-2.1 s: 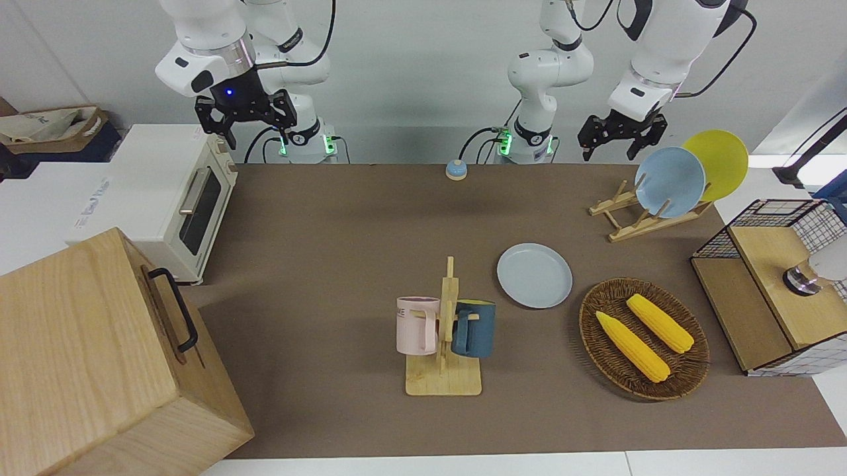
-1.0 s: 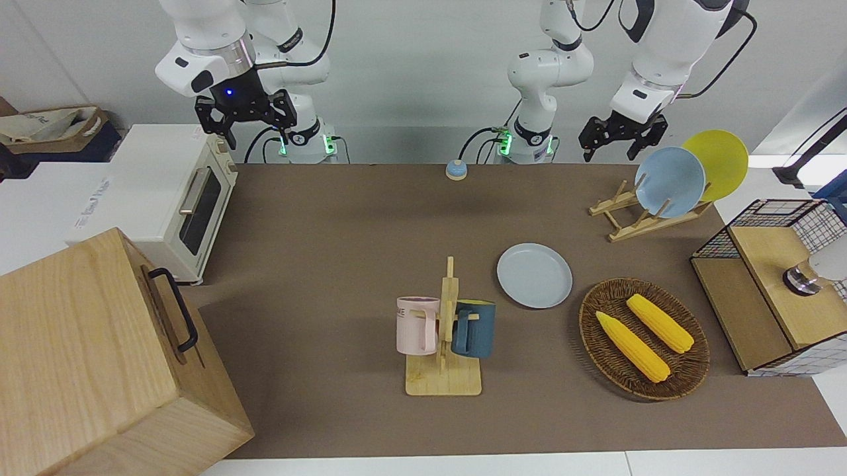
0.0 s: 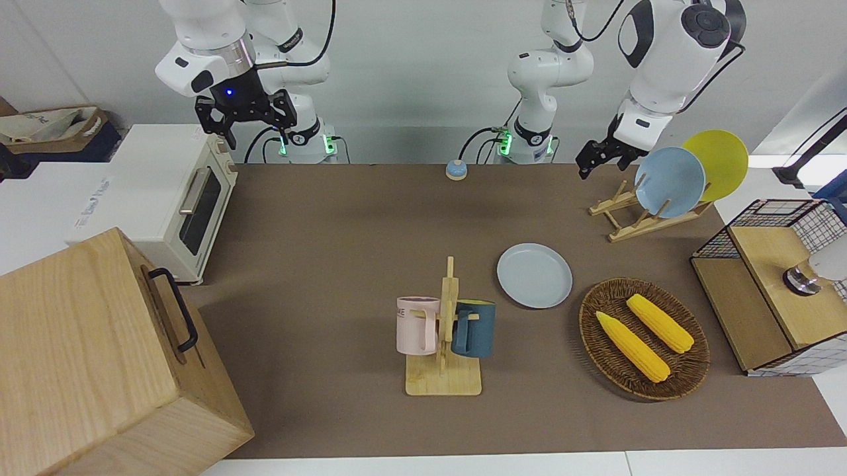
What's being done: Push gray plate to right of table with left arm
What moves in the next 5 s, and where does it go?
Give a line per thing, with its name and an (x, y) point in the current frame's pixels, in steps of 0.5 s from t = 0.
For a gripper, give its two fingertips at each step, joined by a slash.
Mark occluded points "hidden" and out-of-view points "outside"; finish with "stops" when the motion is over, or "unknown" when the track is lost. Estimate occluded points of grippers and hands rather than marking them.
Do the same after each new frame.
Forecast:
gray plate: (535, 275) (535, 275) (535, 275) (535, 275) (535, 275) (535, 275) (535, 275) (532, 275) (526, 275) (519, 275) (512, 274)
robot's left gripper: (584, 186)/(616, 174) (579, 217)/(604, 198) (566, 234)/(590, 215) (555, 250)/(576, 231) (550, 259)/(570, 241) (543, 265)/(563, 248) (546, 264)/(558, 253) (551, 261)/(554, 258) (552, 260)/(553, 259) (539, 258)/(540, 258) (525, 256)/(526, 255)

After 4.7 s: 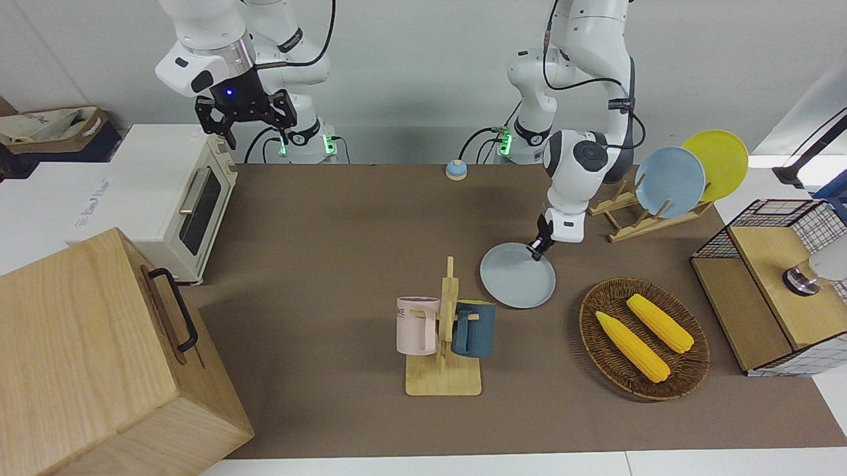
gray plate: (517, 275) (510, 274) (490, 270) (446, 264) (421, 266) (396, 267) (365, 262) (337, 257) (324, 252) stops
robot's left gripper: (533, 258)/(534, 257) (516, 255)/(517, 254) (489, 249)/(491, 248) (461, 247)/(462, 246) (433, 249)/(435, 248) (401, 248)/(403, 247) (377, 244)/(378, 243) (356, 239)/(357, 239) (350, 238)/(351, 237) (350, 240)/(357, 237) (349, 246)/(374, 231)

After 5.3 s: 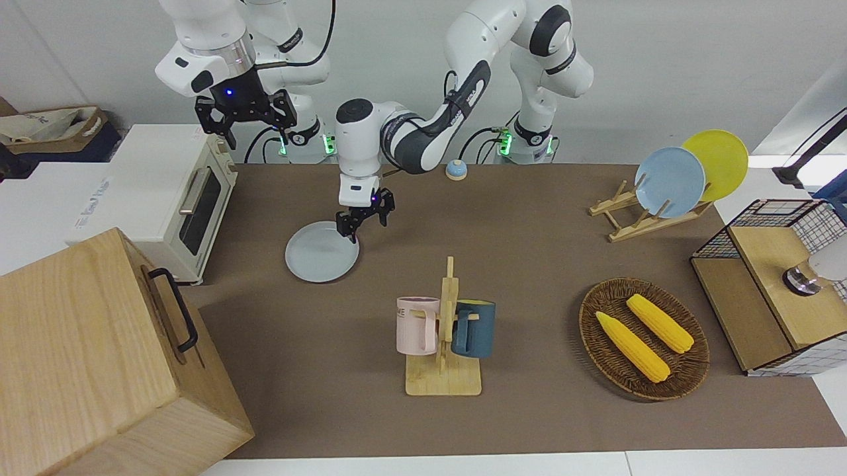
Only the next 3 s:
robot's left gripper: (359, 241)/(388, 225) (411, 220)/(446, 207) (470, 193)/(509, 182) (549, 175)/(592, 169) (612, 154)/(655, 152) (616, 149)/(657, 151) (595, 151)/(635, 153)

